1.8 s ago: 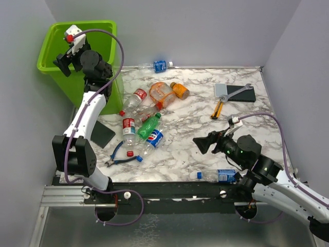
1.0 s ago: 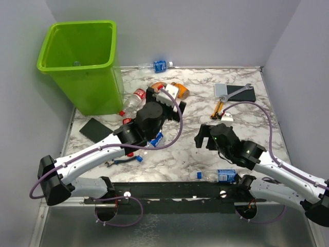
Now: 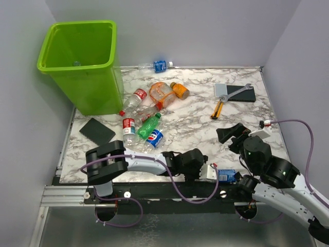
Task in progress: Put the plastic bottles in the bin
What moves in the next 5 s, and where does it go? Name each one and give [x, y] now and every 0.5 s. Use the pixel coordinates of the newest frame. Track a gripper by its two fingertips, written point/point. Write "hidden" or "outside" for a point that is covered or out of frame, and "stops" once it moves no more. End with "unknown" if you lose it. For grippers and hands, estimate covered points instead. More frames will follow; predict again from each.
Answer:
clear water bottle with blue label: [220, 175] [218, 170] [209, 156] [197, 141] [195, 142] [196, 143] [194, 145] [194, 146] [194, 146] [195, 140] [197, 124]
robot's left gripper: [200, 167]/[199, 183] [204, 169]/[203, 174] [183, 135]/[184, 140] [179, 140]/[179, 145] [180, 125]/[180, 142] [178, 135]/[191, 147] [183, 143]/[195, 144] [178, 136]/[192, 137] [149, 125]/[165, 125] [146, 124]/[163, 124] [149, 103]/[169, 107]
robot's right gripper: [218, 129]/[232, 137] [219, 129]/[233, 137] [207, 134]/[223, 140] [207, 125]/[222, 132] [206, 129]/[221, 136] [199, 128]/[214, 133] [195, 140]/[208, 144] [196, 143]/[210, 146] [187, 153]/[204, 151] [194, 158]/[206, 156] [191, 138]/[198, 134]

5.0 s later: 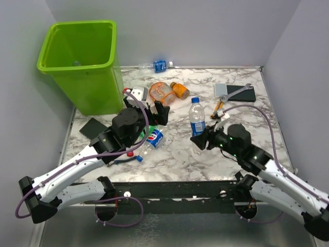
clear water bottle with blue label: [197, 123] [198, 121] [198, 119] [197, 119] [186, 108] [145, 76] [102, 45] [69, 52] hidden hidden [83, 65]
robot's left gripper: [149, 104]/[169, 107] [188, 88]/[203, 96] [197, 97]/[207, 103] [199, 98]/[203, 100] [188, 88]/[193, 90] [144, 54]/[151, 55] [97, 8]/[105, 8] [55, 34]/[61, 30] [64, 55]/[73, 49] [74, 39]/[95, 26] [142, 73]/[164, 79]
robot's right gripper: [191, 138]/[198, 134] [189, 134]/[194, 128] [189, 133]/[194, 128] [187, 134]/[193, 127] [189, 130]/[199, 119] [201, 125]/[213, 119] [198, 131]/[211, 128] [198, 136]/[211, 133] [198, 138]/[211, 135] [198, 136]/[212, 133] [193, 131]/[209, 130]

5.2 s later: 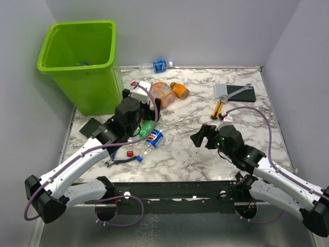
Pepsi bottle with blue cap: [152, 142] [152, 142] [152, 142] [153, 142] [159, 146] [173, 154] [177, 146] [181, 137] [182, 136] [182, 137] [180, 140]
robot's left gripper: [139, 99]/[159, 105] [136, 119]/[155, 121] [144, 128]/[160, 133] [149, 140]/[161, 145] [159, 144]/[164, 148] [173, 150]/[173, 159] [181, 143]/[175, 157] [178, 131]/[181, 150] [152, 123]/[169, 134] [150, 118]/[166, 125] [155, 121]/[171, 129]
robot's right gripper: [191, 136]/[207, 137] [186, 141]/[201, 143] [186, 142]/[200, 144] [185, 142]/[199, 144] [190, 136]/[205, 138] [195, 126]/[211, 130] [197, 138]/[212, 141] [196, 139]/[212, 141] [190, 124]/[206, 126] [185, 137]/[198, 139] [182, 141]/[196, 141]

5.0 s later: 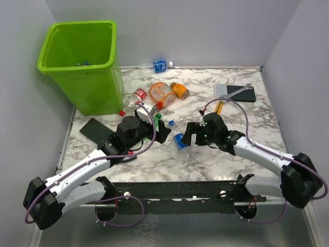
Pepsi bottle with blue cap: [180, 140] [180, 140] [184, 131] [191, 124] [192, 122] [190, 122] [186, 120] [149, 75] [92, 38] [73, 52] [70, 61]
robot's left gripper: [156, 121]/[171, 129] [155, 122]/[170, 130] [152, 121]/[168, 128] [168, 101]/[180, 108] [186, 98]/[194, 104] [193, 103]/[198, 108] [190, 103]/[195, 107] [141, 39]/[150, 42] [76, 9]/[85, 6] [60, 38]/[66, 33] [62, 52]/[70, 46]
robot's right gripper: [181, 141]/[195, 141] [181, 153]/[197, 149] [186, 151]/[196, 149] [185, 139]/[192, 134] [184, 137]/[189, 131] [182, 139]/[187, 133] [180, 139]/[189, 127] [193, 121]/[205, 115] [194, 133]/[206, 128] [196, 137]/[207, 133] [198, 139]/[211, 135]

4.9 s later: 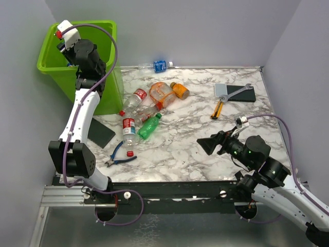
Pepsi bottle with blue cap: [69, 59] [71, 66] [65, 67] stops
green plastic bottle: [149, 127] [149, 127] [149, 127] [149, 127] [151, 128] [155, 129] [180, 135] [196, 140] [198, 142] stops
robot's left gripper: [61, 48]/[67, 43] [59, 36]/[78, 20] [153, 60]/[178, 64] [132, 105]/[152, 108] [143, 129]/[159, 133] [150, 134]/[158, 135] [181, 143]/[190, 143] [190, 147]/[202, 145] [177, 140]/[193, 138] [153, 133]/[170, 133] [150, 134]/[168, 133]
robot's right gripper: [198, 139]/[210, 135] [199, 137]/[212, 133] [197, 134]/[212, 131] [190, 135]/[206, 135] [183, 133]/[199, 133] [187, 131]/[203, 132] [197, 134]/[213, 138] [200, 139]/[216, 145] [197, 142]/[214, 147] [189, 142]/[203, 147] [192, 146]/[202, 147]

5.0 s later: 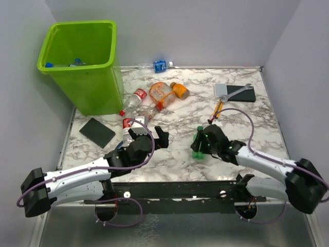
green plastic bottle: [198, 143] [196, 131] [196, 132] [195, 130] [170, 88] [118, 52] [76, 41] hidden hidden hidden hidden
robot's left gripper: [150, 133]/[168, 133] [176, 106]/[191, 109] [196, 115]/[205, 119] [197, 115]/[201, 117] [184, 92]/[189, 94] [82, 18]/[90, 15] [65, 29]/[72, 25] [79, 30]/[85, 26] [77, 30]/[94, 19] [126, 52]/[148, 51] [124, 123]/[143, 121]
robot's right gripper: [192, 146]/[202, 147] [190, 137]/[196, 132] [189, 138]/[196, 132] [185, 141]/[196, 132] [187, 139]/[198, 130] [193, 129]/[204, 126] [193, 137]/[204, 135] [195, 140]/[206, 137] [194, 140]/[206, 137] [194, 131]/[208, 129] [187, 134]/[203, 135]

